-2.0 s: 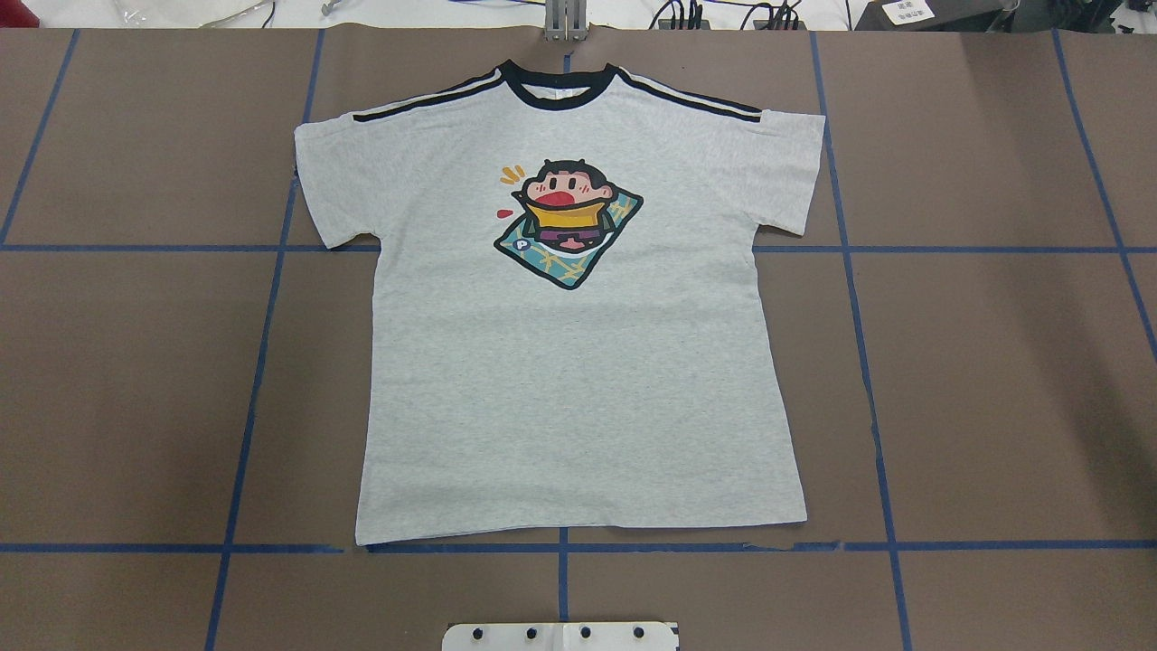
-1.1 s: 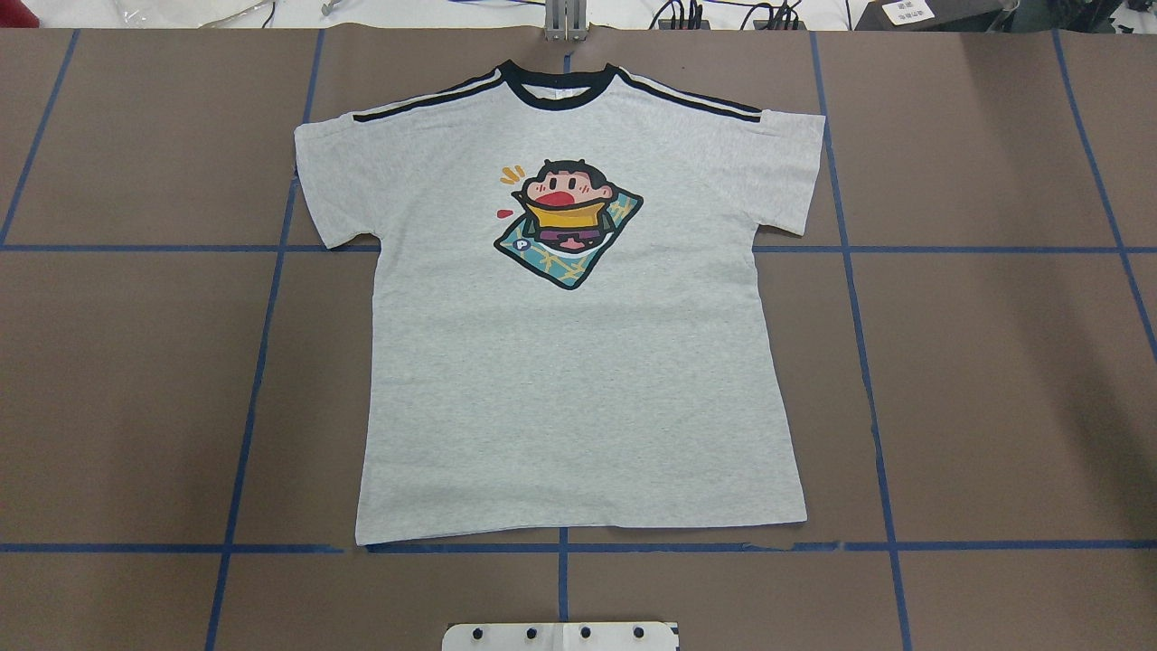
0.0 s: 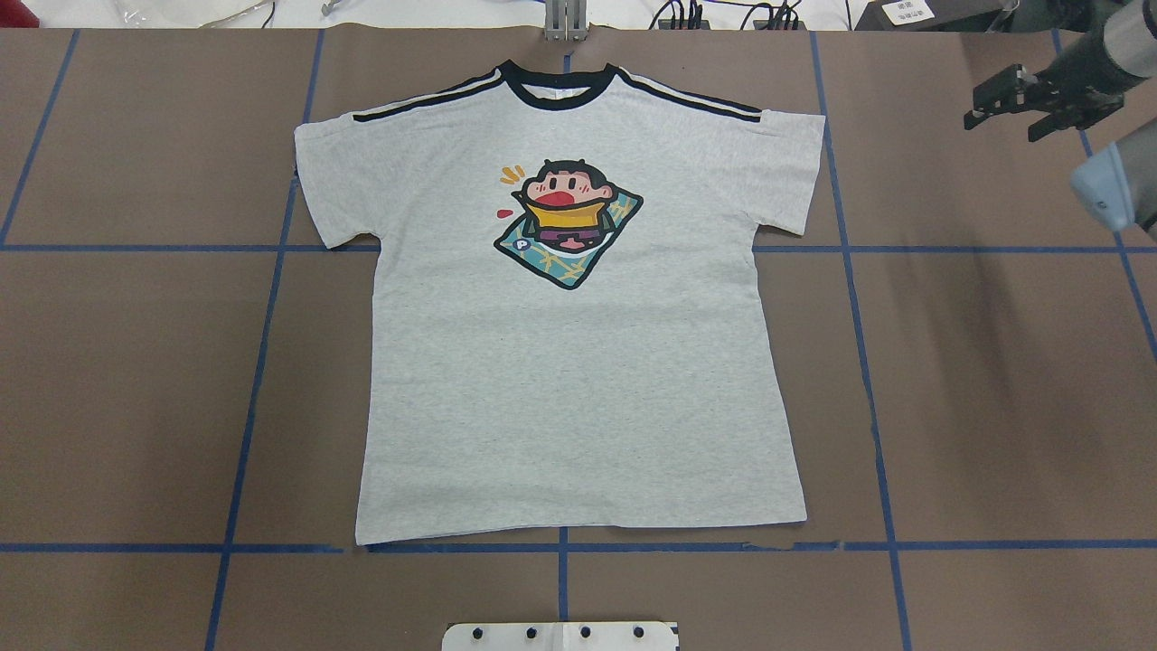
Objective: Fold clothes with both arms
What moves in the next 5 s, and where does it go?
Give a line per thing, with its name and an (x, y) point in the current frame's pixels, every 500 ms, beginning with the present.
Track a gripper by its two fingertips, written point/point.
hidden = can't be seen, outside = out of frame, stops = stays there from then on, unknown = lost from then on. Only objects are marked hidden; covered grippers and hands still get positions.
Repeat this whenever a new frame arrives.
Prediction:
robot's right gripper: (946, 117)/(1005, 128) (864, 108)/(918, 113) (808, 109)/(860, 121) (793, 108)/(839, 122) (803, 115)/(826, 121) (792, 112)/(792, 112) (711, 105)/(712, 105) (691, 110)/(692, 110) (686, 100)/(686, 101) (680, 95)/(685, 96) (661, 70)/(702, 82)

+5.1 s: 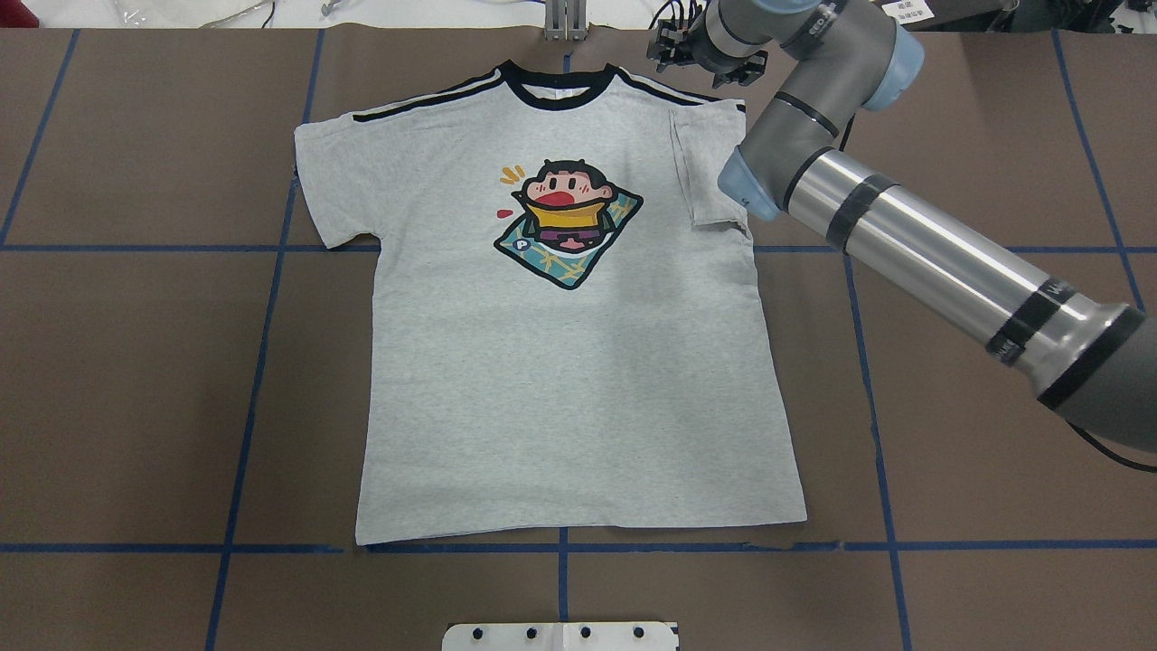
robot's left gripper: outside (24, 178)/(81, 182) (150, 165)/(206, 159) (220, 145)/(267, 135) (267, 123)/(312, 116) (282, 134)/(318, 129) (292, 144)/(320, 140) (309, 142)/(310, 142) (341, 116)/(341, 116) (431, 108)/(431, 108) (466, 113)/(466, 113)
robot's right gripper: (666, 69)/(713, 83) (768, 99)/(827, 119) (862, 131)/(919, 143) (935, 114)/(993, 125) (955, 122)/(1012, 134) (963, 132)/(1019, 145) (964, 133)/(1019, 146) (966, 137)/(1021, 150) (970, 138)/(1026, 151) (977, 143)/(1033, 156) (981, 147)/(1037, 159)

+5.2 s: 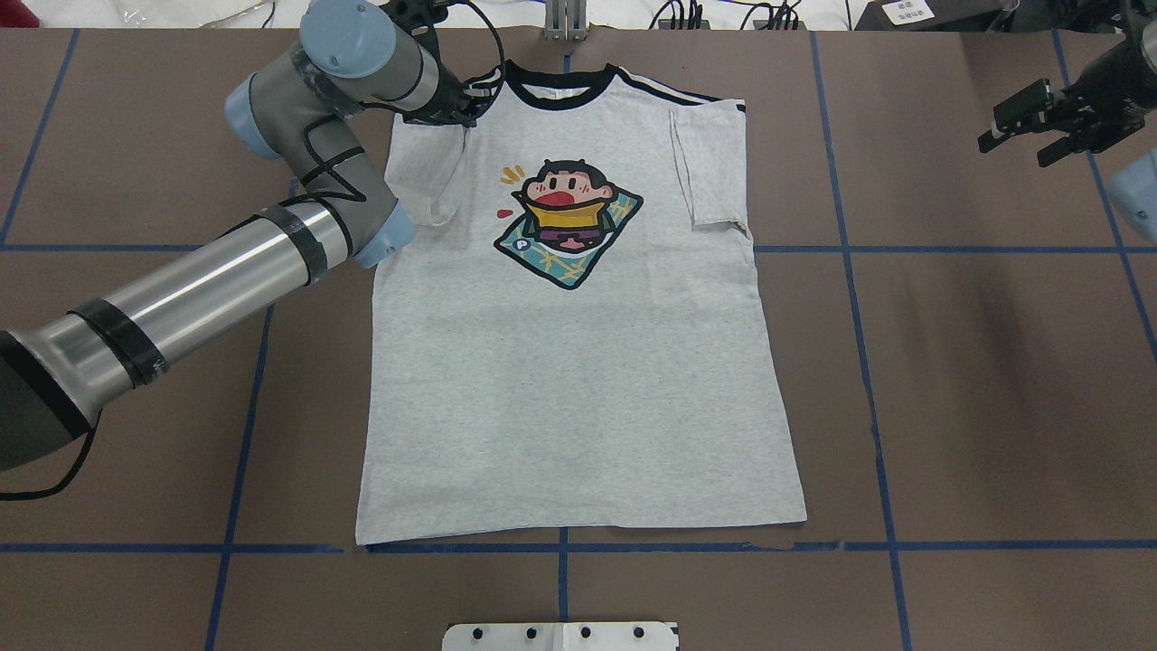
robot's left gripper: (474, 123)/(475, 123) (476, 131)/(511, 124) (442, 176)/(475, 167) (401, 234)/(434, 223) (363, 262)/(400, 248) (359, 267)/(397, 253) (359, 267)/(396, 253) (359, 266)/(396, 252) (354, 268)/(391, 254) (348, 271)/(385, 257) (357, 304)/(395, 285)
robot's right gripper: (982, 147)/(1037, 160) (972, 134)/(1028, 149) (915, 171)/(977, 196) (855, 280)/(918, 319) (793, 360)/(850, 403) (765, 425)/(820, 470) (769, 487)/(826, 531) (775, 497)/(830, 538) (777, 502)/(819, 533) (788, 509)/(804, 522) (794, 516)/(795, 517)

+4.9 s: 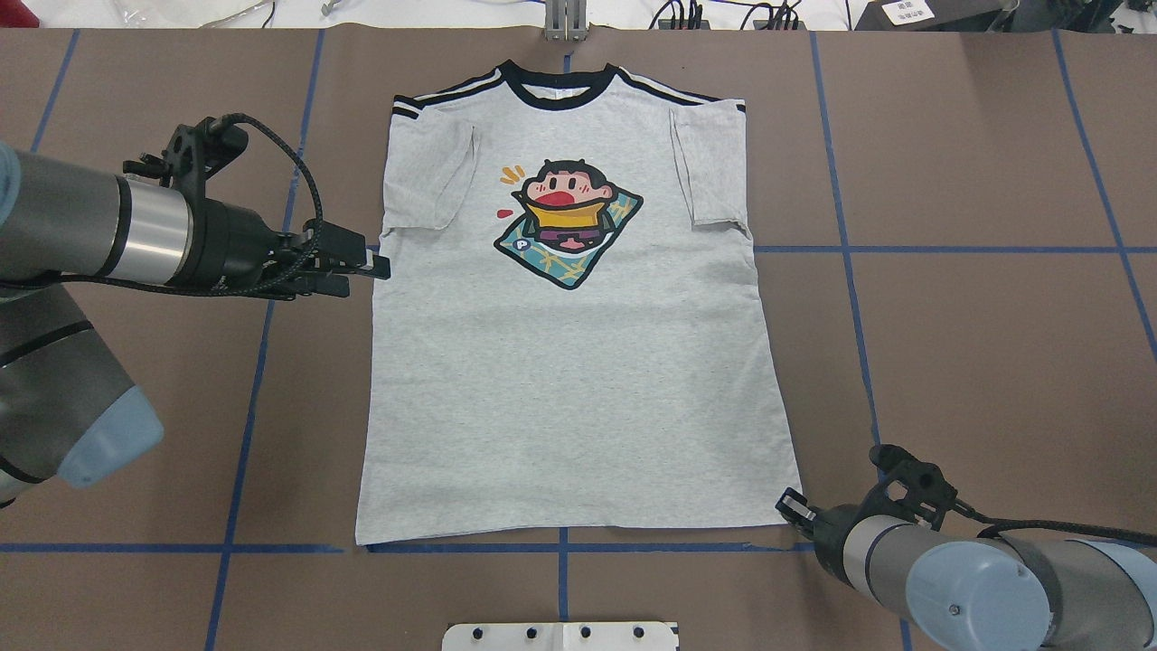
grey printed T-shirt: (573, 315) (572, 316) (571, 317) (571, 318) (571, 318) (571, 318) (571, 318) (571, 318) (571, 318) (571, 318) (574, 345)
robot's left gripper: (353, 291)/(391, 274) (351, 416)/(391, 391) (336, 506)/(395, 471) (324, 542)/(390, 506) (327, 533)/(385, 501) (337, 531)/(381, 508) (347, 530)/(375, 516) (342, 538)/(371, 523) (347, 544)/(369, 533) (352, 548)/(366, 541) (360, 549)/(361, 548)

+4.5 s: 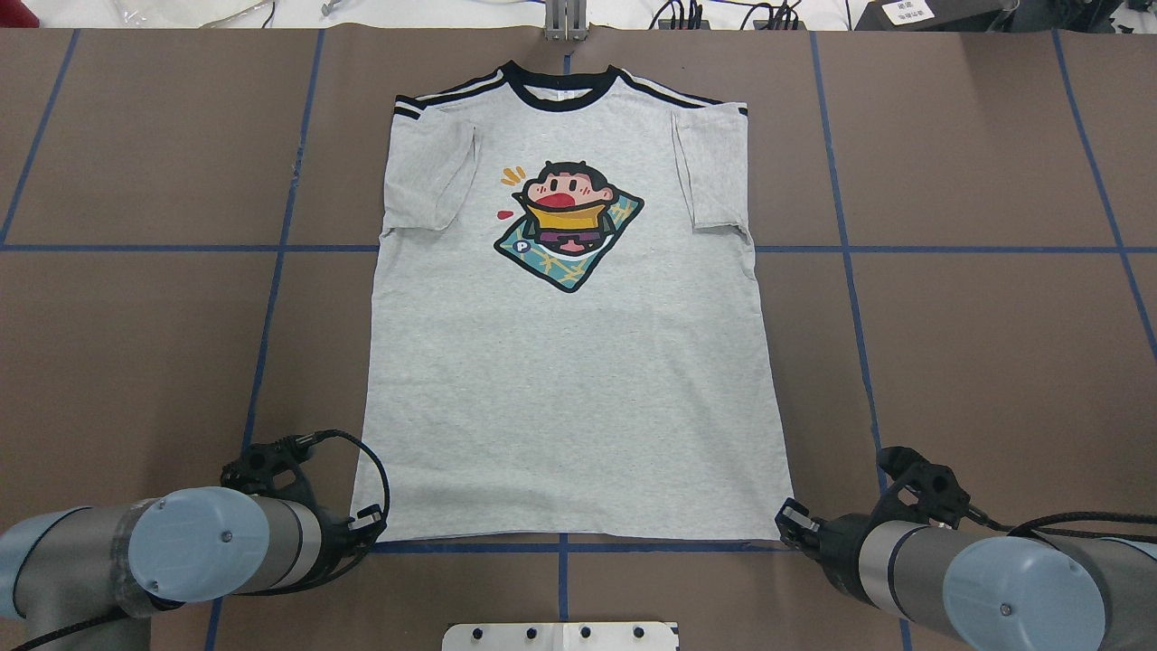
grey printed T-shirt: (571, 318) (574, 345) (577, 371) (578, 357) (577, 299) (575, 278) (573, 255) stops
robot's left gripper: (352, 548)/(366, 541) (360, 549)/(361, 548) (374, 611)/(374, 611) (365, 540)/(365, 540) (369, 338)/(369, 338) (367, 215)/(367, 215) (378, 174)/(379, 174) (381, 171)/(381, 171) (370, 168)/(382, 166) (364, 162)/(383, 158) (353, 168)/(376, 162)
robot's right gripper: (788, 534)/(788, 534) (790, 537)/(790, 537) (805, 598)/(806, 599) (822, 511)/(823, 512) (800, 339)/(801, 340) (774, 218)/(775, 219) (764, 160)/(765, 160) (757, 157)/(758, 157) (749, 149)/(755, 154) (737, 133)/(765, 157) (753, 220)/(788, 256)

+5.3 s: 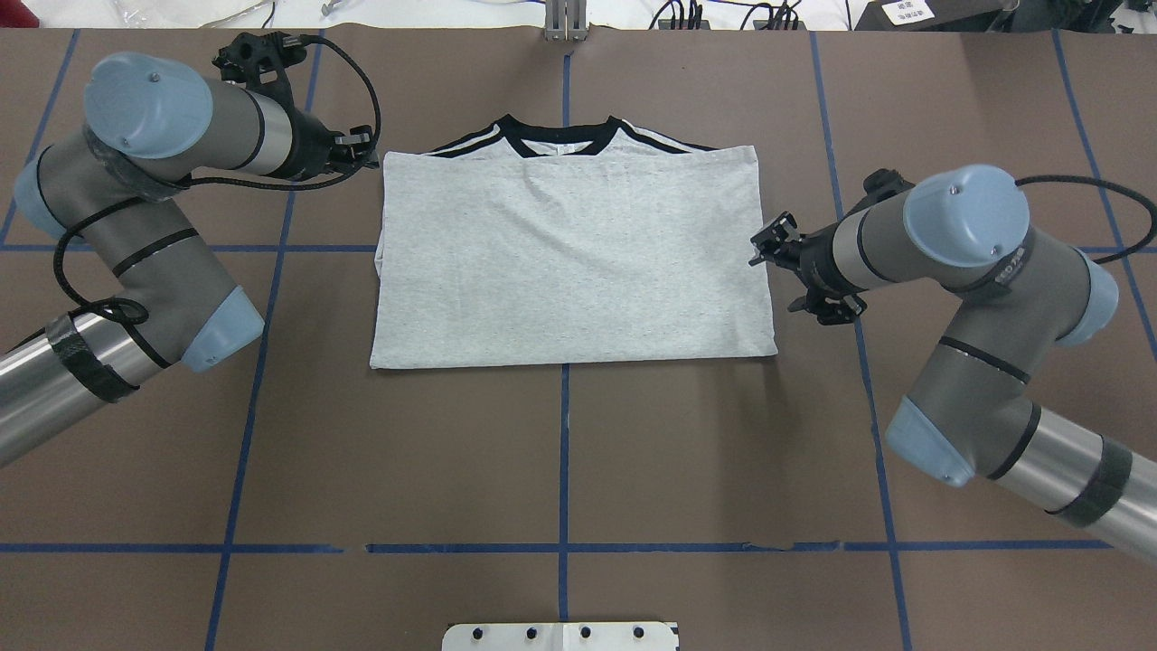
grey printed T-shirt: (573, 250) (573, 250) (573, 250) (573, 250) (575, 252) (597, 279) (651, 354) (692, 444) (701, 476) stops
robot's left gripper: (354, 166)/(378, 160) (354, 165)/(378, 159) (353, 165)/(377, 159) (351, 164)/(375, 159) (347, 166)/(371, 160) (346, 171)/(370, 165) (363, 213)/(386, 204) (410, 320)/(455, 303) (405, 409)/(466, 379) (432, 471)/(487, 440) (445, 468)/(486, 444)
robot's right gripper: (752, 281)/(787, 324) (750, 320)/(782, 362) (752, 325)/(781, 362) (754, 327)/(778, 359) (767, 343)/(767, 343) (801, 384)/(801, 384) (846, 509)/(846, 509) outside (827, 573)/(877, 621) (803, 332)/(851, 398) (801, 307)/(850, 369)

